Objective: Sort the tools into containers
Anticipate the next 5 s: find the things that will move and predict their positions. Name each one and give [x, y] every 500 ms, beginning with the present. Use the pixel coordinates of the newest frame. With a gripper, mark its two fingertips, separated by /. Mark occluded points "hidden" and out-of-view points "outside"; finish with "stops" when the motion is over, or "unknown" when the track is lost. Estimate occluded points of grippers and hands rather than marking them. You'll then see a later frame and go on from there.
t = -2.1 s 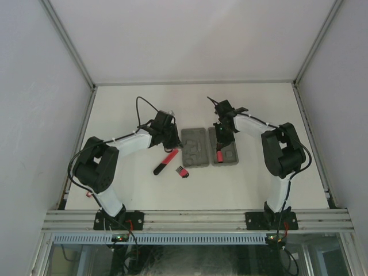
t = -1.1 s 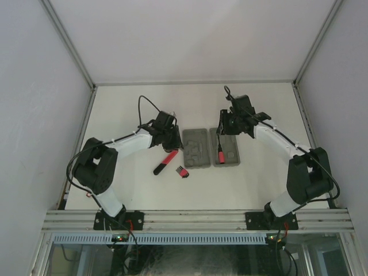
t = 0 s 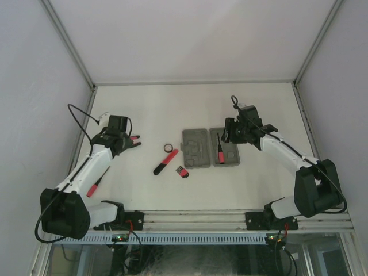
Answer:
red-handled screwdriver: [98, 183] [98, 183] [98, 183] [98, 183] [98, 183] [99, 182] [99, 184] [101, 182] [104, 175] [113, 154] [136, 131]
left gripper: [132, 144]/[131, 141] [106, 171]/[113, 156] [98, 192]/[98, 176] [97, 197]/[92, 183] [95, 196]/[90, 185] [93, 191]/[90, 186] [91, 189]/[89, 184] [92, 186]/[91, 181] [94, 177]/[95, 172] [104, 152]/[106, 147] [131, 124]/[135, 120]
right gripper: [223, 143]/[221, 140] [221, 143]/[219, 140] [220, 144]/[217, 142] [219, 146]/[216, 143] [219, 146]/[215, 144] [219, 146]/[215, 144] [219, 147]/[214, 145] [219, 147]/[214, 145] [218, 146]/[214, 144] [217, 144]/[213, 142] [217, 141]/[212, 137]

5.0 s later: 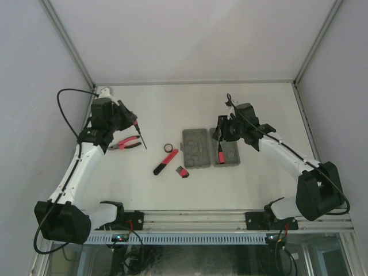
red-handled screwdriver: [138, 129] [160, 126] [174, 124] [183, 121] [189, 127] [195, 128] [202, 128] [214, 129] [220, 132] stops
left gripper: [133, 122]/[137, 117] [161, 116]/[163, 112] [176, 113]/[177, 110] [185, 110]/[186, 108] [192, 117]/[192, 114] [192, 118]/[192, 115] [189, 118]/[189, 115] [182, 123]/[182, 121] [181, 139]/[184, 138] [179, 143]/[183, 142] [179, 146]/[183, 144]
right gripper: [217, 140]/[212, 136] [217, 138]/[210, 131] [206, 136]/[203, 129] [188, 135]/[192, 130] [187, 128]/[190, 124] [191, 127]/[194, 123] [198, 126]/[201, 123] [211, 126]/[212, 124] [217, 130]/[219, 128] stops

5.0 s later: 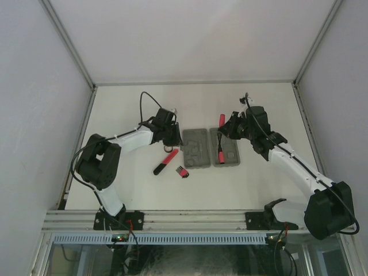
red-handled screwdriver: [221, 133] [223, 134] [227, 136] [224, 137] [220, 144] [219, 147] stops
left gripper: [179, 146]/[183, 144] [183, 148]/[184, 146] [184, 151]/[185, 149] stops
right gripper: [218, 130]/[220, 128] [221, 132]/[223, 130] [225, 135]/[226, 132] [222, 135]/[223, 133] [217, 141]/[219, 139] [217, 145]/[219, 143] [218, 146]/[218, 143] [219, 147]/[217, 144] [218, 147]/[216, 145] [217, 147]/[216, 144] [217, 143]/[216, 140]

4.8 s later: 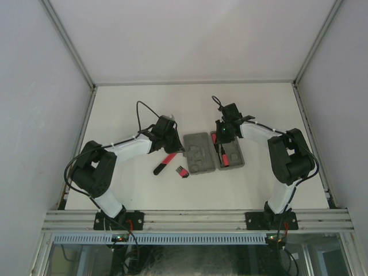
left gripper: [184, 152]/[185, 150] [184, 152]/[185, 150] [184, 152]/[185, 150] [184, 152]/[185, 150] [184, 152]/[185, 150] [184, 153]/[185, 151] [183, 153]/[185, 151] [181, 151]/[185, 149] [175, 145]/[178, 141] [164, 138]/[164, 127] [154, 134]/[148, 113]
right gripper: [216, 144]/[215, 142] [218, 139]/[217, 136] [215, 145]/[215, 143] [215, 146]/[214, 144] [215, 146]/[214, 144] [215, 146]/[214, 144] [215, 145]/[214, 143] [219, 139]/[217, 136] [224, 135]/[221, 130] [231, 136]/[225, 126] [236, 134]/[231, 122]

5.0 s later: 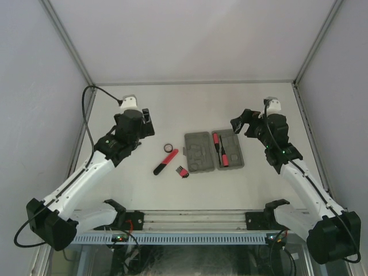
red and black utility knife: [166, 162] [166, 162] [166, 162] [166, 162] [167, 163] [165, 161] [166, 155] [176, 139] [192, 111] [198, 104] [202, 107]
black tape roll: [168, 148] [168, 148] [168, 148] [168, 148] [168, 148] [167, 148] hidden hidden [159, 144] stops
left gripper: [153, 135]/[147, 112] [154, 147]/[147, 124] [162, 154]/[157, 132] [168, 162]/[166, 142] [167, 170]/[164, 156] [164, 170]/[160, 163] [166, 165]/[162, 162] [176, 150]/[174, 148] [193, 126]/[191, 123] [199, 121]/[197, 118] [201, 124]/[200, 120]
right gripper: [236, 133]/[231, 121] [237, 134]/[232, 125] [235, 138]/[229, 130] [233, 140]/[226, 134] [232, 141]/[225, 135] [233, 141]/[225, 136] [234, 140]/[227, 133] [229, 134]/[225, 126] [209, 123]/[217, 115] [208, 113]/[211, 104] [204, 114]/[206, 106]

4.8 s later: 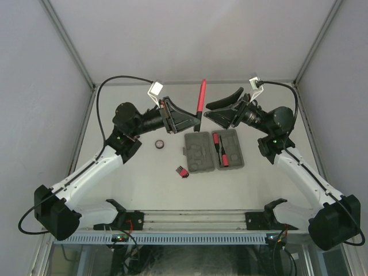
red and black utility knife: [201, 106] [205, 109] [206, 110] [206, 111] [210, 109] [213, 117] [213, 125] [213, 129] [212, 129] [212, 130] [214, 133]
left gripper: [200, 122]/[199, 120] [204, 126]/[202, 122] [204, 127]/[203, 124] [204, 130]/[203, 125] [195, 127]/[194, 124] [182, 127]/[182, 125] [179, 139]/[182, 138] [179, 150]/[185, 148] [182, 149]/[185, 148] [186, 149]/[187, 147] [189, 151]/[190, 149]
right gripper: [204, 114]/[206, 106] [205, 114]/[206, 106] [205, 113]/[206, 108] [205, 112]/[206, 109] [207, 110]/[209, 107] [209, 118]/[212, 116] [210, 125]/[212, 123] [209, 129]/[211, 127] [209, 129]/[210, 127] [208, 130]/[210, 128] [211, 133]/[213, 131]

